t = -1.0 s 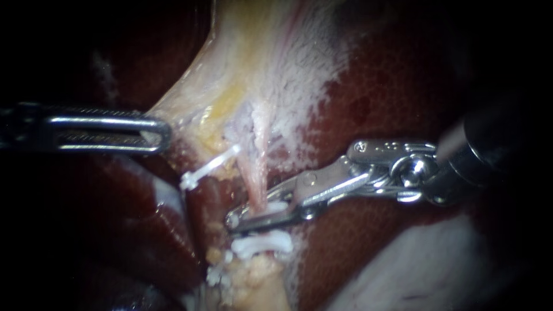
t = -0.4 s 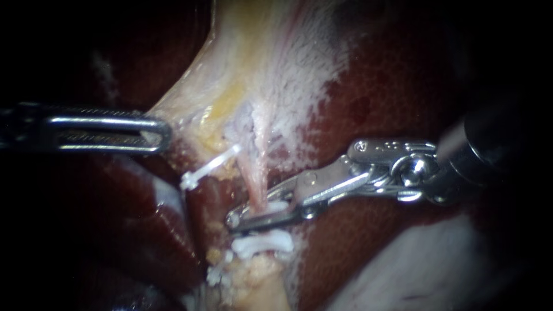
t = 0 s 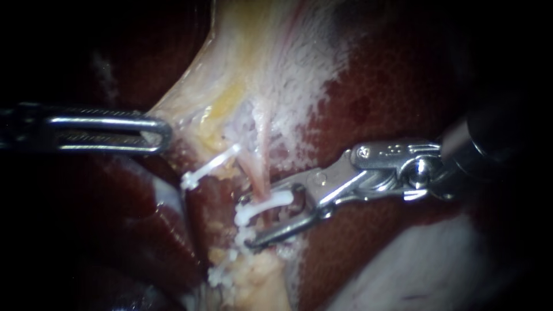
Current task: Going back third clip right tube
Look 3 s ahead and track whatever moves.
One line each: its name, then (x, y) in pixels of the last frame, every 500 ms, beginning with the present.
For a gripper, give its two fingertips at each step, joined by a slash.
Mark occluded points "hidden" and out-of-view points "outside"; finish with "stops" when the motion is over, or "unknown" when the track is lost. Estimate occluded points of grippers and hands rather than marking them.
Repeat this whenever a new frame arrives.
white surgical clip: (210, 167) (209, 165) (209, 166) (208, 165) (211, 163) (243, 169) (255, 172)
pale yellowish gallbladder: (237, 79) (237, 79) (237, 79) (237, 79) (238, 77) (247, 80) (252, 81)
left gripper: (168, 129)/(171, 138) (167, 129)/(170, 138) (167, 129)/(170, 138) (166, 127)/(170, 137) (169, 124)/(172, 133) (201, 144)/(206, 153) (214, 150)/(218, 160)
right gripper: (240, 200)/(247, 246) (246, 177)/(251, 231) (286, 167)/(299, 225) (319, 154)/(331, 215) (329, 157)/(341, 220) (331, 161)/(344, 224) (331, 162)/(344, 225)

